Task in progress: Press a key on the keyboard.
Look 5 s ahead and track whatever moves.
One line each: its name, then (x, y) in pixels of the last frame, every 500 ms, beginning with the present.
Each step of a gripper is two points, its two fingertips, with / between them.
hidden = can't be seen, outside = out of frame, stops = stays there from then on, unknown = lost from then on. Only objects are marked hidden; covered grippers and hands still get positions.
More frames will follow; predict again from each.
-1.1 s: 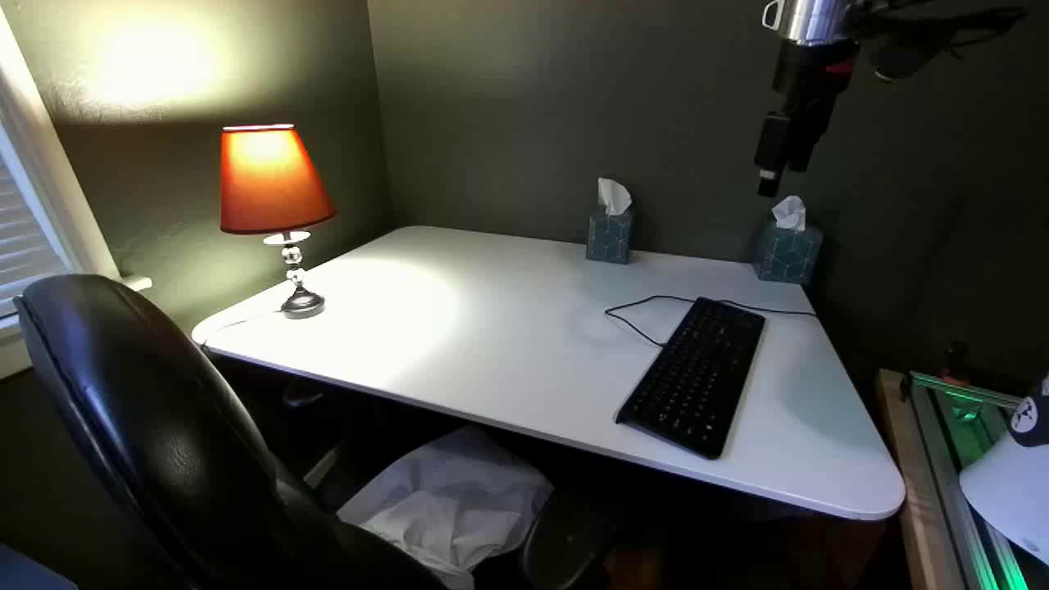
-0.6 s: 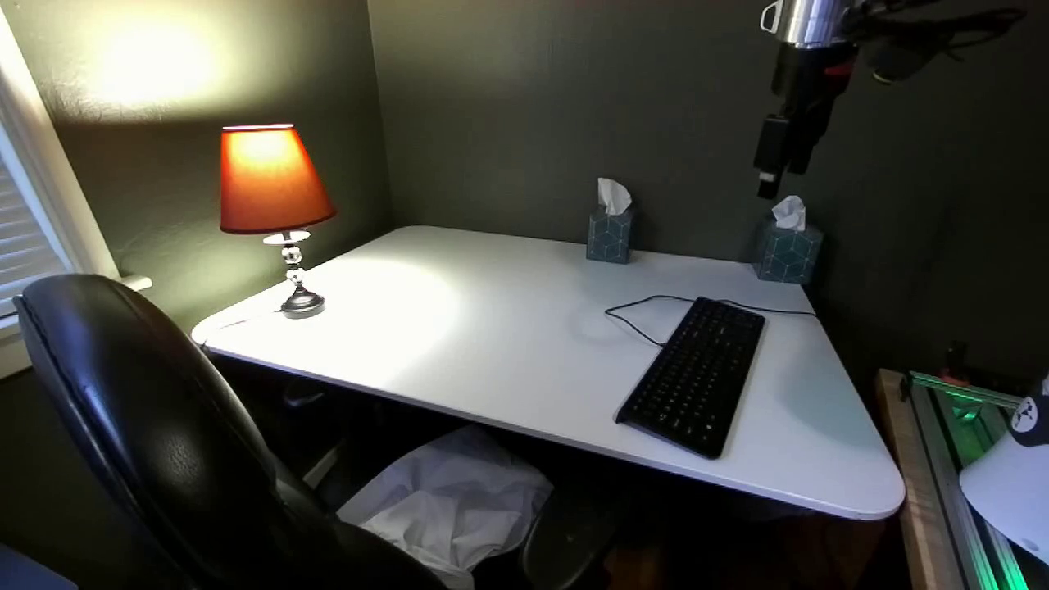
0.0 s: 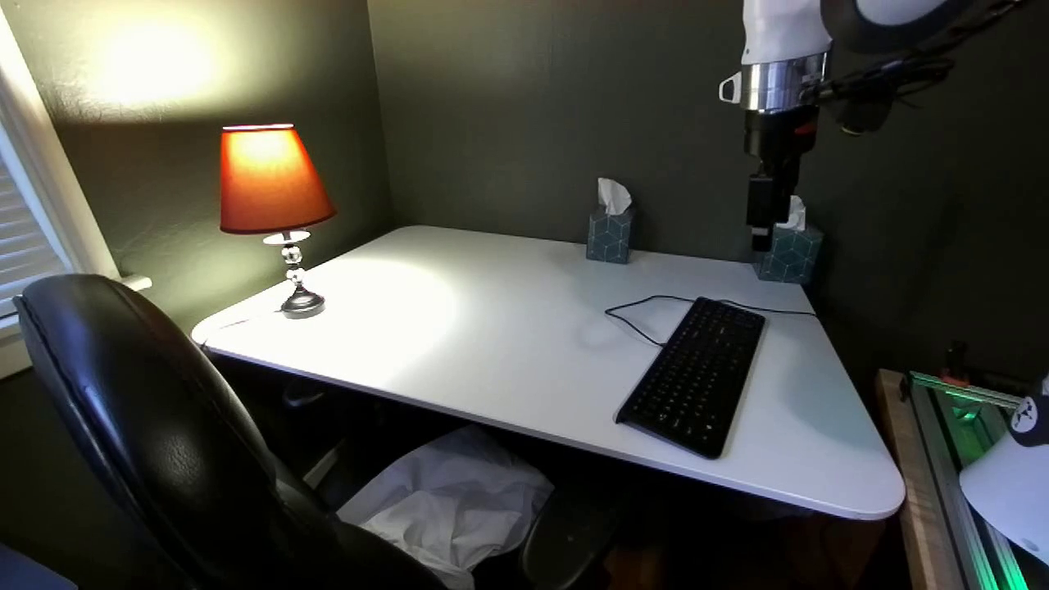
gripper: (777, 223)/(762, 249) (746, 263)/(740, 290) (726, 297)/(719, 321) (719, 331)/(712, 345) (706, 356)/(706, 357) (705, 356)/(705, 356) (701, 358)/(701, 359) (697, 362)/(697, 362) (693, 365)/(693, 365) stops

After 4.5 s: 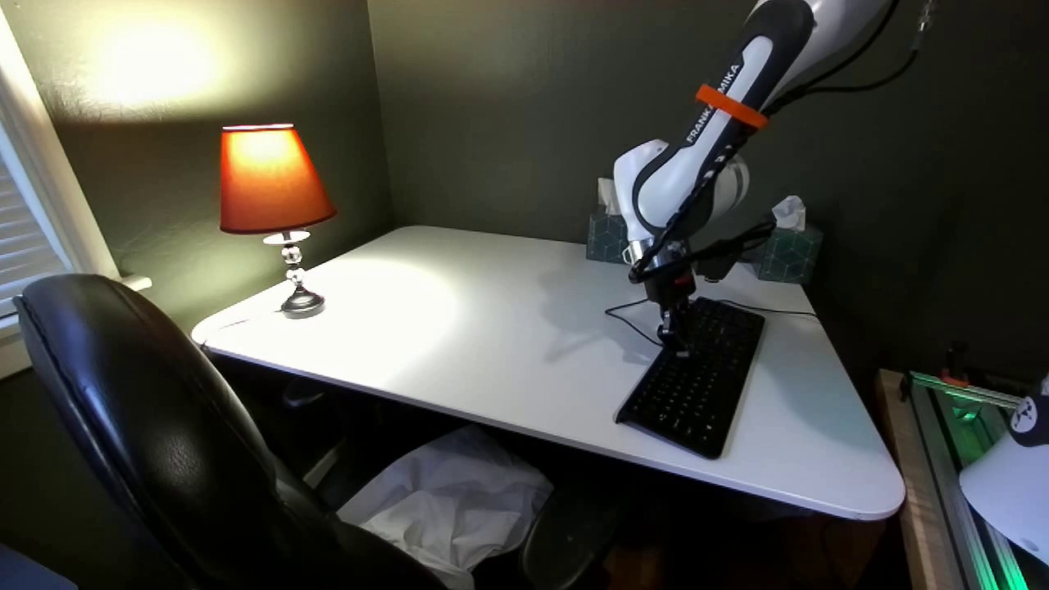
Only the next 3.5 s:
gripper: (690, 367)/(690, 367) (690, 368)/(690, 368) (690, 368)/(690, 368) (691, 364)/(690, 364) (694, 353)/(690, 360) (697, 335)/(684, 354) (702, 325)/(687, 347) (709, 316)/(693, 336)

